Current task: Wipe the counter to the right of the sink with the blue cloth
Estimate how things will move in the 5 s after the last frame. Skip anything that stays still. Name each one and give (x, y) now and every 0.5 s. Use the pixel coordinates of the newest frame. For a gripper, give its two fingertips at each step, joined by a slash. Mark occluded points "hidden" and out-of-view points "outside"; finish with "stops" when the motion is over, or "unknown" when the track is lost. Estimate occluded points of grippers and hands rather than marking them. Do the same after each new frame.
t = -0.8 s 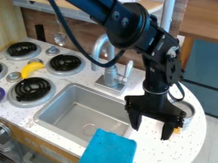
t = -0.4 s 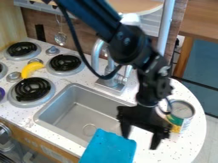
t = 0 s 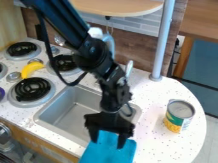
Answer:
blue cloth: (108, 152) (109, 151) (119, 148) (128, 145) (136, 141) (144, 136) (149, 131) (152, 123) (154, 116) (144, 132) (135, 147)
can of corn: (179, 116) (179, 116) (179, 116) (179, 116) (180, 116) (181, 115) (183, 114) (185, 112) (187, 111) stops
black robot gripper: (95, 142)/(120, 148) (82, 149)/(105, 152) (92, 148)/(115, 151) (102, 147)/(124, 150) (111, 142)/(133, 144) (120, 136)/(141, 138) (126, 129)/(146, 132) (129, 123)/(148, 125) (131, 117)/(150, 119) (120, 133)/(141, 135) (108, 150)/(131, 150)

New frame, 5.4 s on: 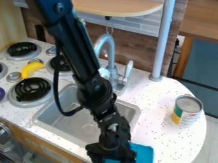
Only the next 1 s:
blue cloth: (127, 160) (132, 156) (135, 154)
black robot gripper: (99, 162)/(124, 162) (104, 159)/(128, 162) (107, 157)/(130, 162)

